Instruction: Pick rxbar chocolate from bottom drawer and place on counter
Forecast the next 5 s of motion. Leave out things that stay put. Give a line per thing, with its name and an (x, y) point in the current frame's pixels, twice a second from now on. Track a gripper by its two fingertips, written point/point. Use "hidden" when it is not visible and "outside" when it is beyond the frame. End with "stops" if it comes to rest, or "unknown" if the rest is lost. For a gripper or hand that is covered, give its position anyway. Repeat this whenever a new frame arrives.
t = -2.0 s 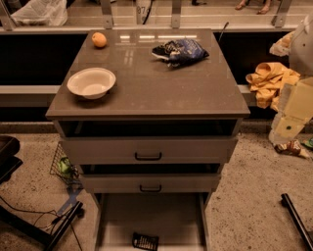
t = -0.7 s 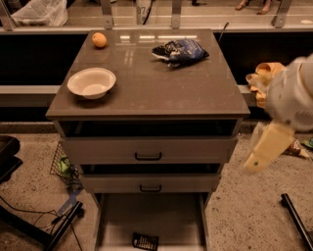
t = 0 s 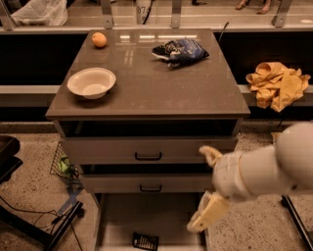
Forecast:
robot gripper: (201, 149)/(189, 228) (186, 169)/(171, 236) (182, 167)/(161, 223) (179, 164)/(157, 218) (178, 177)/(155, 231) (173, 200)/(152, 248) (163, 213)/(149, 249) (162, 214)/(148, 249) (157, 216)/(146, 249) (149, 216)/(142, 249) (144, 215)/(141, 249)

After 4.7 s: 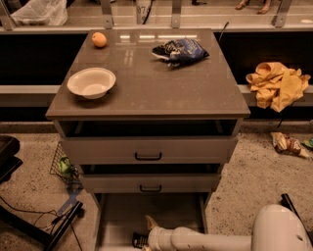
black rxbar chocolate bar: (146, 242) (146, 242) (146, 242) (146, 242) (146, 242) (146, 242) (145, 245) (145, 249) (145, 249) (145, 247) (147, 238)
robot gripper: (147, 216)/(141, 249) (143, 214)/(140, 249) (141, 213)/(143, 249) (143, 214)/(145, 249) (143, 218)/(145, 249) (142, 224)/(143, 249) (140, 232)/(142, 249) (138, 239)/(140, 249) (137, 242)/(140, 249) (137, 240)/(138, 249) (137, 232)/(138, 243)

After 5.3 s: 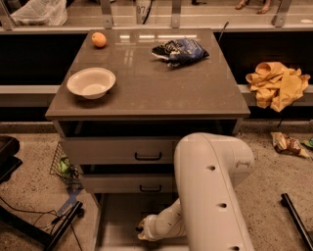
black rxbar chocolate bar: (148, 231) (151, 223) (156, 219) (160, 218) (156, 216) (153, 199) (153, 182) (156, 167) (160, 151) (159, 150) (156, 127)
robot gripper: (139, 226)/(139, 237) (141, 217)/(141, 228) (146, 212)/(145, 223) (149, 212)/(148, 222) (146, 209)/(145, 219) (142, 193)/(140, 203) (141, 175)/(139, 186) (144, 159)/(141, 170) (147, 143)/(143, 154) (146, 141)/(143, 153) (142, 118)/(139, 131)

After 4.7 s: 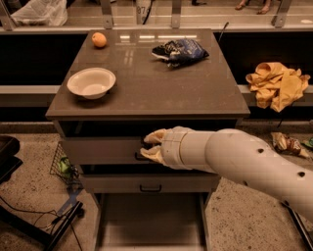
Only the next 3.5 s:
black rxbar chocolate bar: (157, 148) (156, 117) (154, 87) (156, 67) (166, 66) (164, 65) (156, 76) (148, 87)
robot gripper: (144, 140)/(141, 151) (141, 108)/(138, 121) (135, 76)/(135, 90) (136, 55)/(136, 69) (150, 55)/(148, 67) (148, 54)/(146, 66) (149, 45)/(145, 73) (152, 36)/(144, 79)

